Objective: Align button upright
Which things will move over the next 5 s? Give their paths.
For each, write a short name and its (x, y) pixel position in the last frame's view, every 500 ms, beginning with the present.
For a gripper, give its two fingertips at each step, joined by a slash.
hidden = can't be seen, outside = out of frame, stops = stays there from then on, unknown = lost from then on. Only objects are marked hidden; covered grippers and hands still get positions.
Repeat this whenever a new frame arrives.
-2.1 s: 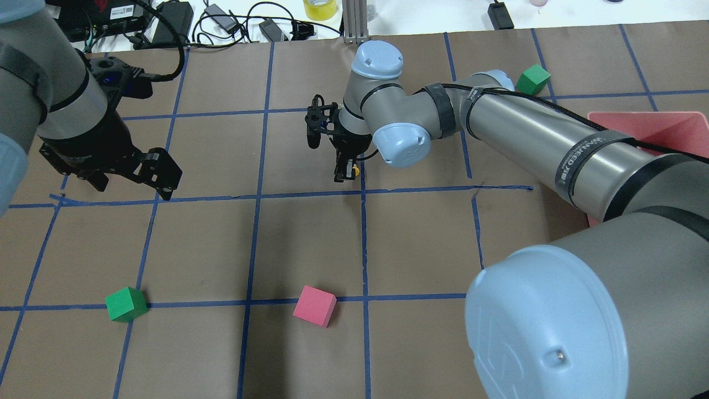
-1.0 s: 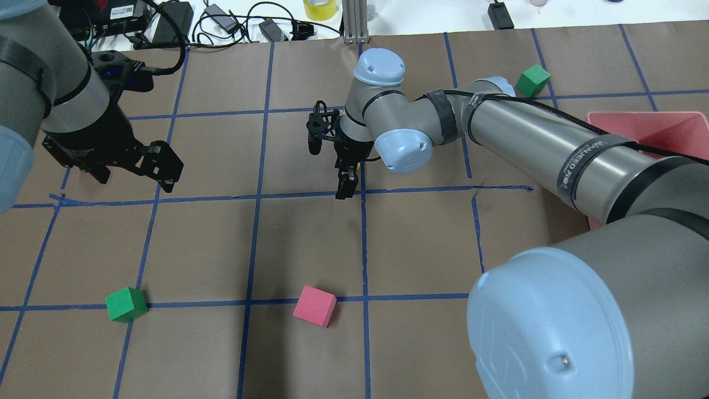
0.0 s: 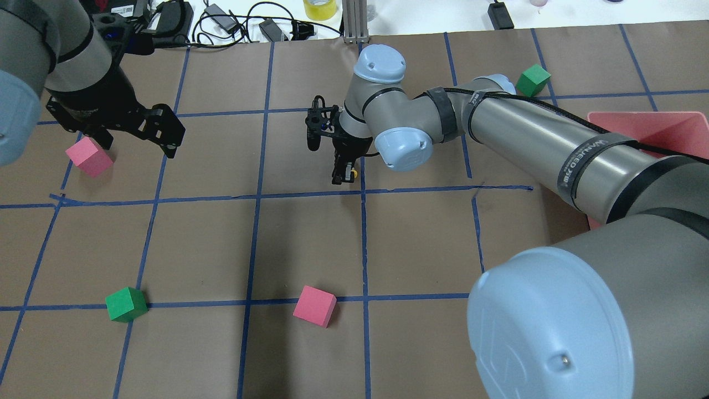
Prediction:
yellow-capped push button: (350, 164) hidden hidden hidden (351, 153) hidden (356, 141) hidden hidden hidden hidden
robot's left gripper: (111, 145)/(170, 153) (124, 146)/(181, 151) (130, 148)/(187, 153) (132, 149)/(189, 154) (134, 149)/(190, 154) (135, 151)/(191, 154) (136, 152)/(191, 155) (136, 153)/(191, 156) (136, 154)/(192, 157) (138, 156)/(193, 158) (141, 163)/(196, 165)
robot's right gripper: (336, 184)/(336, 179) (335, 188)/(334, 165) (336, 184)/(335, 162) (333, 177)/(332, 164) (336, 176)/(336, 161) (335, 162)/(335, 151) (338, 169)/(338, 139) (341, 164)/(344, 147) (343, 173)/(351, 142) (339, 174)/(333, 143) (343, 170)/(329, 139)

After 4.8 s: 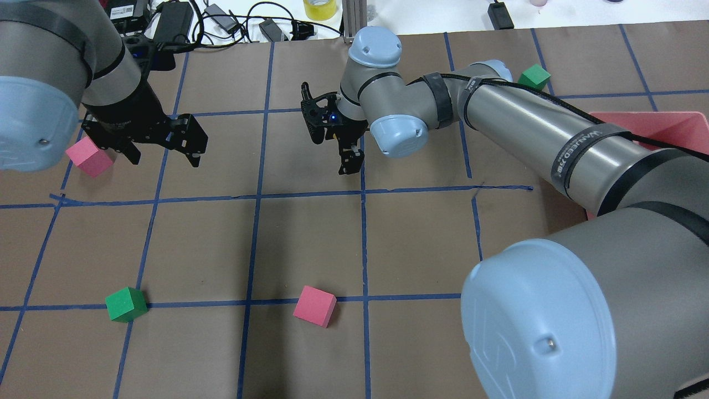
yellow-capped push button: hidden hidden hidden hidden (351, 140) (353, 154) (354, 162) (349, 164) (340, 163) stops
robot's left gripper: (139, 159)/(194, 162) (142, 164)/(197, 167) (144, 167)/(199, 169) (148, 171)/(202, 174) (151, 173)/(205, 176) stops
robot's right gripper: (342, 173)/(329, 141) (345, 165)/(335, 141) (339, 155)/(337, 137) (336, 162)/(342, 130) (328, 180)/(336, 151) (333, 195)/(339, 167) (335, 204)/(341, 177) (324, 203)/(334, 177) (310, 198)/(323, 174) stops

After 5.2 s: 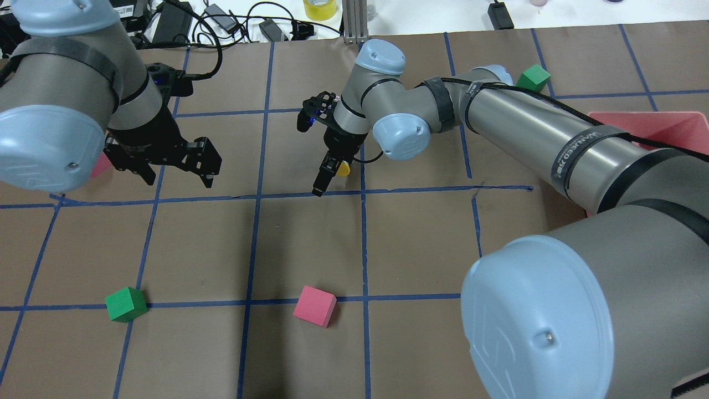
robot's right gripper: (315, 194)/(328, 170) (319, 188)/(330, 161) (325, 185)/(332, 156) (322, 192)/(335, 166) (309, 187)/(331, 167) (316, 176)/(340, 155) (378, 142)/(401, 112) (448, 109)/(491, 94) (473, 121)/(526, 118) (482, 125)/(540, 123) (483, 131)/(542, 128)

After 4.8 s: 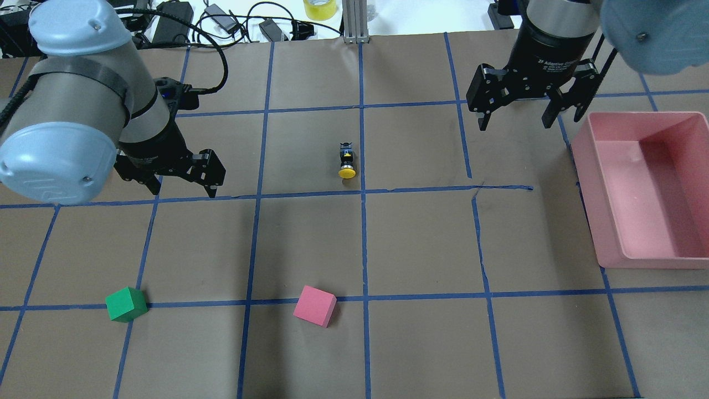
robot's left gripper: (159, 190)/(211, 193) (159, 186)/(211, 188) (190, 173)/(241, 173) (227, 168)/(275, 165) (252, 164)/(296, 161) (279, 163)/(320, 157) (298, 160)/(334, 155) (314, 150)/(349, 145) (322, 146)/(356, 143) stops

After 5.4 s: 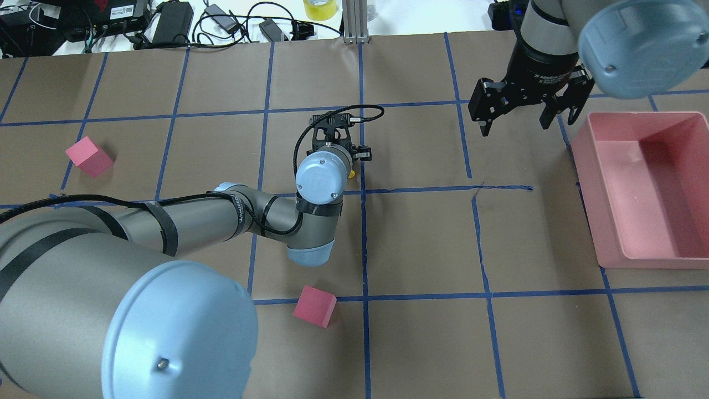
yellow-capped push button: (347, 161) (346, 155) (345, 148) (347, 151) (350, 162) (352, 168) (354, 175) (358, 182) (361, 185) (356, 183) (356, 183)
robot's left gripper: (333, 148)/(352, 147) (336, 143)/(349, 143) (334, 131)/(348, 130) (336, 142)/(350, 138) (339, 164)/(352, 156) (345, 167)/(354, 156) (347, 182)/(355, 171) (349, 189)/(358, 179) (352, 192)/(360, 181) (342, 190)/(365, 163) (323, 163)/(353, 133)
robot's right gripper: (485, 132)/(540, 126) (486, 130)/(541, 124) (491, 127)/(547, 120) (500, 127)/(557, 118) (500, 122)/(558, 114) (493, 124)/(552, 118) (487, 138)/(546, 132) (487, 146)/(545, 140) (489, 153)/(546, 145) stops

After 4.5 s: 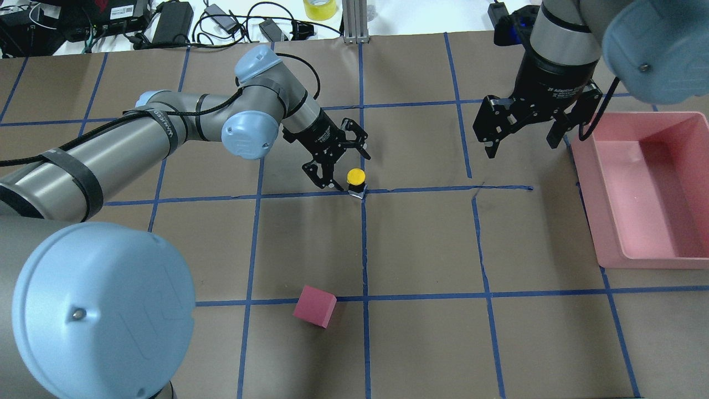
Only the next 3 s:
robot's left gripper: (341, 188)/(365, 160) (320, 161)/(350, 131) (255, 147)/(301, 123) (198, 134)/(253, 115) (170, 124)/(229, 114) (157, 112)/(216, 106) (142, 109)/(203, 105)

